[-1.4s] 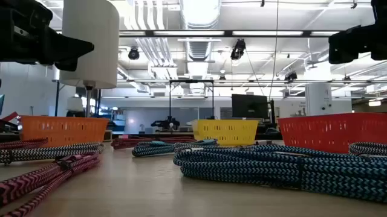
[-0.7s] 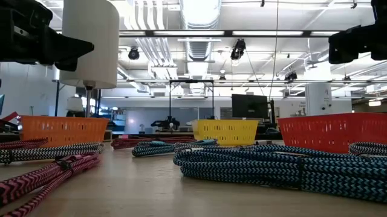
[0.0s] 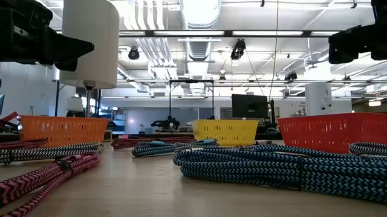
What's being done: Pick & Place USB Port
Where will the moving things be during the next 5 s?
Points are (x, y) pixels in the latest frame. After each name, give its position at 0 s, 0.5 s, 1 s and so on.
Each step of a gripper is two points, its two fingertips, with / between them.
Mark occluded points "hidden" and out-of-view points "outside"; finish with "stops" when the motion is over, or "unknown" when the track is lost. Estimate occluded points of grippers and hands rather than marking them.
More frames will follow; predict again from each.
robot's left gripper: (91, 54)/(89, 53) (91, 54)/(89, 53) (91, 54)/(89, 53) (91, 54)/(89, 53) (91, 54)/(89, 53) (91, 54)/(89, 53) (91, 54)/(89, 53) (91, 54)/(89, 53) (91, 54)/(89, 53) (92, 47)/(91, 46) (92, 45)/(91, 44)
robot's right gripper: (351, 35)/(331, 40) (351, 35)/(331, 40) (351, 35)/(331, 40) (351, 35)/(331, 40) (351, 35)/(331, 40) (351, 35)/(331, 40) (351, 35)/(331, 40) (351, 35)/(331, 40) (351, 35)/(331, 40) (351, 36)/(331, 39) outside/(331, 6)

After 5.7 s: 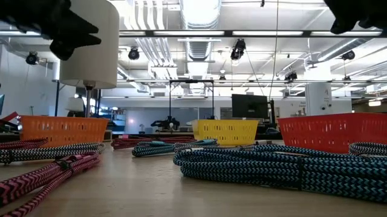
red braided cable: (13, 145) (13, 145) (13, 145) (13, 145) (13, 145) (10, 146) (27, 130) (49, 111) (71, 91) (64, 115) (55, 127)
orange plastic basket: (64, 131) (64, 131) (64, 131) (64, 131) (64, 131) (64, 131) (64, 131) (64, 131) (64, 131) (61, 132) (54, 132)
robot's left gripper: (102, 45)/(101, 37) (97, 53)/(96, 44) (62, 87)/(62, 79) outside outside outside outside (71, 62)/(71, 63) (73, 89)/(74, 89) (62, 113)/(63, 114) (55, 122)/(60, 125)
robot's right gripper: outside (321, 10)/(312, 18) (303, 2)/(295, 14) (263, 33)/(260, 39) (235, 82)/(234, 85) (217, 78)/(216, 81) (215, 72)/(213, 74) stops

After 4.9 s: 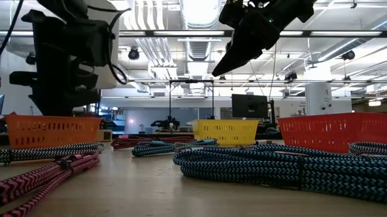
red braided cable: (154, 142) (154, 142) (154, 142) (154, 142) (156, 142) (160, 131) (139, 98) (105, 90) (73, 103) (59, 117) (55, 119)
robot's left gripper: (55, 123)/(60, 125) (72, 103)/(76, 105) (128, 92)/(132, 92) (150, 110)/(151, 108) (144, 140)/(146, 145) (146, 133)/(146, 134) (135, 87)/(135, 87) (92, 80)/(92, 80) (67, 99)/(67, 99) (52, 118)/(53, 119) (45, 117)/(50, 121)
robot's right gripper: (215, 73)/(213, 75) (215, 73)/(213, 75) (214, 80)/(212, 82) (215, 85)/(213, 86) stops

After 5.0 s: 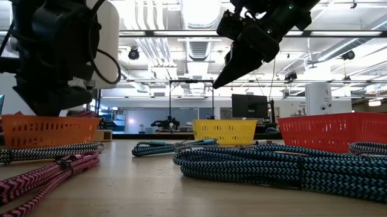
black-and-white braided cable: (41, 153) (41, 153) (41, 153) (41, 153) (41, 153) (62, 151) (114, 86) (157, 45) (197, 24) (210, 29) (226, 69)
robot's left gripper: (45, 117)/(50, 121) (63, 92)/(68, 95) (114, 76)/(114, 73) (68, 105)/(66, 99) (31, 148)/(24, 145) (71, 147)/(70, 147) (134, 69)/(134, 69) (165, 33)/(165, 33) (200, 10)/(200, 10) (213, 26)/(213, 26) (210, 30)/(210, 30)
robot's right gripper: (216, 86)/(214, 88) (215, 86)/(213, 87) (215, 86)/(213, 87) (215, 86)/(214, 88) (215, 86)/(213, 87) (215, 86)/(213, 87) (214, 82)/(212, 84) (236, 67)/(233, 70) (220, 33)/(216, 40) (204, 43)/(202, 50) (210, 39)/(209, 44)

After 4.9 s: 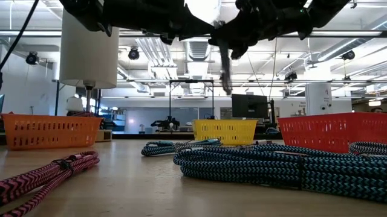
black-and-white braided cable: (224, 57) (233, 118) (231, 118) (230, 119) (230, 120) (227, 124) stops
robot's left gripper: (210, 30)/(210, 30) (208, 38)/(208, 38) (207, 44)/(207, 44) (207, 44)/(207, 44) (207, 44)/(207, 44) (207, 45)/(207, 45) (201, 44)/(201, 44) (181, 42)/(181, 42) (174, 50)/(174, 50) stops
robot's right gripper: (210, 36)/(208, 42) (217, 68)/(217, 68) (222, 77)/(222, 77) (235, 91)/(235, 91) (232, 105)/(232, 105) (229, 87)/(229, 87) (234, 83)/(234, 83) (234, 80)/(234, 80) (232, 73)/(232, 73) stops

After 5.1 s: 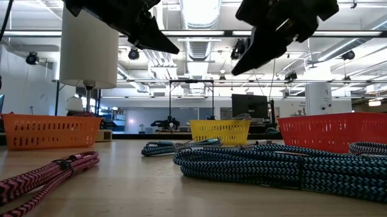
black-and-white braided cable: (226, 149) (226, 149) (226, 149) (226, 149) (229, 143) (243, 89) (233, 102) (229, 115) (230, 119) stops
robot's right gripper: (233, 74)/(233, 74) (233, 72)/(231, 73) (252, 102)/(242, 105) (253, 155)/(244, 154) (251, 143)/(250, 143) (254, 81)/(254, 81) (242, 104)/(242, 104) (232, 115)/(232, 115) (233, 121)/(233, 120) (243, 81)/(243, 83) (330, 67)/(326, 75)

